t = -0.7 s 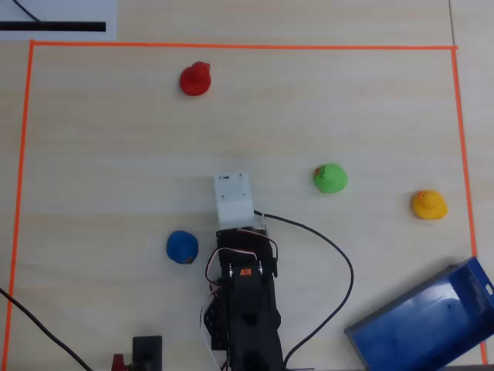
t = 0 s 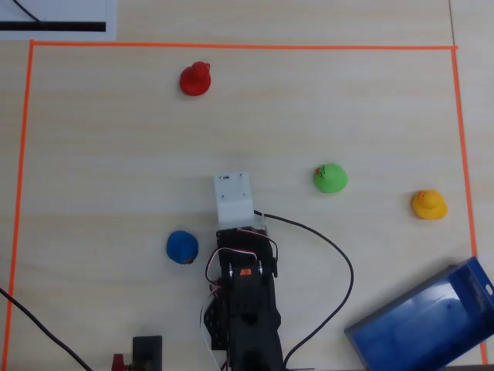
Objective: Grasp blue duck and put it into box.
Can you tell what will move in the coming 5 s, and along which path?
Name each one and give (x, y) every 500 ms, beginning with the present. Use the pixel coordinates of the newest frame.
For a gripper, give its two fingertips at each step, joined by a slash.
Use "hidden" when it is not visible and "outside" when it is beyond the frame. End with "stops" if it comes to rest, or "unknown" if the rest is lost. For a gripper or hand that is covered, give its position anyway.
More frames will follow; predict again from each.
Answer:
blue rubber duck: (182, 247) (182, 247) (182, 247) (182, 247) (182, 247) (182, 247) hidden hidden (184, 246) (200, 227) (308, 152)
gripper: (241, 232)/(240, 232) (241, 232)/(240, 232) (241, 232)/(240, 232) (241, 232)/(241, 232) (235, 237)/(235, 237) (210, 235)/(178, 255) (185, 226)/(149, 242) (191, 238)/(158, 252) (198, 243)/(169, 255) (202, 228)/(195, 230) (290, 149)/(282, 146)

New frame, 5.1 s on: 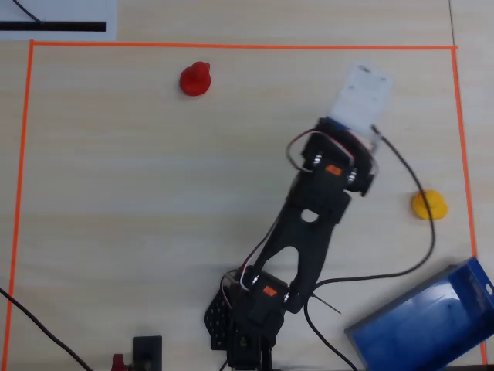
blue rubber duck: (334, 134) hidden hidden (440, 346) hidden hidden (411, 330) stops
gripper: (338, 141)/(332, 137) (487, 339)/(484, 331) (435, 353)/(434, 346) (419, 351)/(414, 333) (443, 328)/(435, 297) (379, 130)/(379, 130) (250, 210)/(250, 210) (242, 224)/(242, 224) (241, 231)/(241, 231) stops

